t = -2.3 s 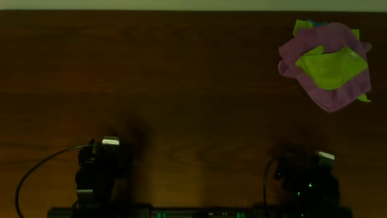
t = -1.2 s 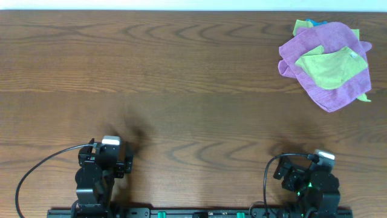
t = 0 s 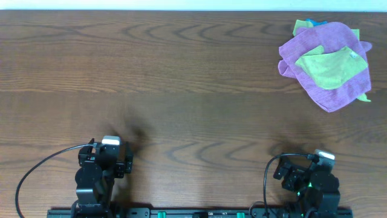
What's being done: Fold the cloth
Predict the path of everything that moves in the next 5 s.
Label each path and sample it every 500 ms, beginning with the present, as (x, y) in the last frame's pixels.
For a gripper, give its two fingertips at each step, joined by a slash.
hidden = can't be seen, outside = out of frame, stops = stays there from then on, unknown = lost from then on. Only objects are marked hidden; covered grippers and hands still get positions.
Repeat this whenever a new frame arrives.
robot's right gripper: (283, 155)/(313, 165) (285, 154)/(315, 165) (285, 153)/(315, 163) (296, 126)/(330, 138) (305, 106)/(342, 119) (301, 79)/(337, 91) (295, 72)/(329, 83) (295, 64)/(328, 75) (309, 48)/(340, 61) (318, 49)/(346, 63) (324, 60)/(350, 76)

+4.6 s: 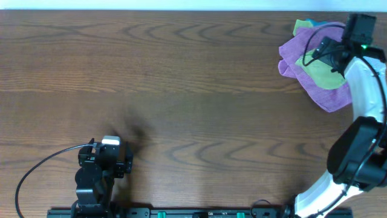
green cloth: (331, 68) (331, 68) (331, 68) (323, 70) (295, 80) (260, 88) (214, 92) (195, 78) stops
robot's right gripper: (323, 52)/(350, 67) (323, 63)/(348, 78) (325, 69)/(342, 79) (333, 76)/(333, 76) (322, 68)/(322, 68) (255, 86)/(255, 86) (219, 79)/(219, 79) (204, 79)/(233, 71) (179, 102)/(204, 89) (173, 104)/(192, 93) (180, 108)/(203, 99)

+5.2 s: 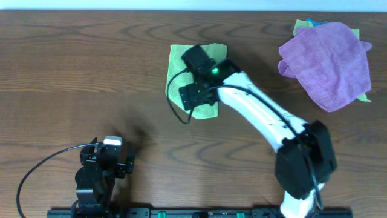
green cloth: (195, 78) (195, 78) (195, 78) (197, 78) (209, 85) (209, 85) (209, 85) (209, 85) (206, 88) (176, 99) (164, 105)
robot's left gripper: (99, 138)/(129, 143) (110, 136)/(139, 144) (111, 138)/(139, 142) (112, 139)/(139, 141) (112, 140)/(139, 141) (112, 140)/(139, 141) (112, 140)/(139, 141) (112, 140)/(139, 141) (112, 140)/(139, 141) (111, 139)/(138, 141) (102, 139)/(131, 138)
robot's right gripper: (187, 101)/(214, 94) (200, 101)/(222, 100) (200, 107)/(219, 106) (212, 104)/(212, 104) (237, 98)/(259, 99) (207, 107)/(229, 100) (194, 112)/(213, 104) (191, 113)/(209, 105) (187, 109)/(187, 109) (152, 103)/(152, 103) (137, 119)/(137, 119)

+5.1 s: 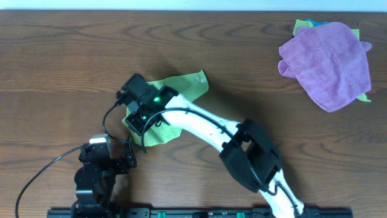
green cloth: (162, 107) (162, 108) (162, 108) (162, 108) (162, 108) (163, 108) (164, 98) (158, 88) (153, 86) stops
robot's left gripper: (101, 140)/(129, 138) (99, 141)/(128, 138) (93, 146)/(123, 141) (109, 132)/(136, 127) (121, 137)/(144, 125) (131, 125)/(140, 119) (139, 92)/(139, 92) (129, 71)/(129, 71) (123, 67)/(123, 67) stops
robot's right gripper: (131, 128)/(134, 126) (141, 127)/(157, 114) (172, 100)/(189, 94) (200, 99)/(214, 98) (200, 99)/(214, 97) (201, 99)/(213, 97) (206, 101)/(213, 99) (188, 108)/(199, 105) (158, 125)/(173, 116) (154, 121)/(172, 110) (155, 119)/(172, 108)

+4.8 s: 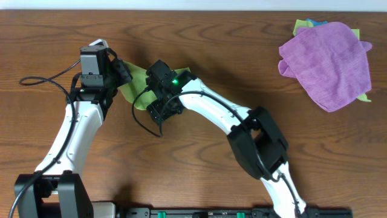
green cloth: (152, 86) (152, 86) (153, 85) (151, 93) (147, 103) (147, 104) (147, 104) (147, 104) (147, 104) (147, 104) (152, 105)
robot's left gripper: (121, 67)/(122, 67) (121, 68)/(122, 67) (121, 68)/(122, 67) (122, 80)/(123, 79) (114, 106)/(138, 95) (116, 129)/(136, 113) (126, 149)/(142, 129) (129, 146)/(141, 125) (131, 145)/(142, 124) (141, 135)/(143, 133) (144, 126)/(144, 125)
robot's right gripper: (154, 119)/(172, 108) (153, 114)/(169, 104) (161, 103)/(162, 102) (184, 110)/(184, 110) (192, 108)/(192, 108) (193, 108)/(193, 108) (192, 107)/(192, 107) (192, 107)/(192, 107) (192, 107)/(192, 107) (192, 107)/(192, 107) (210, 109)/(210, 109)

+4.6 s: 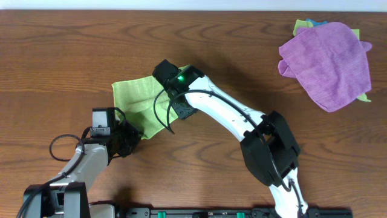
green cloth: (147, 104) (154, 105) (160, 106) (165, 108) (167, 108) (169, 109) (170, 108) (170, 105) stops
robot's left gripper: (142, 133)/(142, 133) (143, 122)/(144, 122) (142, 134)/(143, 134) (137, 137)/(137, 137) (138, 146)/(138, 145) (135, 134)/(135, 133) (132, 105)/(133, 105) (138, 94)/(139, 94) (137, 93)/(137, 93) (137, 93)/(139, 92) (131, 92)/(144, 82)
robot's right gripper: (192, 107)/(192, 107) (213, 111)/(213, 111) (216, 122)/(216, 122) (213, 140)/(213, 140) (215, 159)/(215, 159) (211, 144)/(211, 144) (208, 114)/(208, 114) (209, 100)/(209, 100) (206, 95)/(206, 95) (205, 98)/(210, 97) (206, 100)/(218, 97)

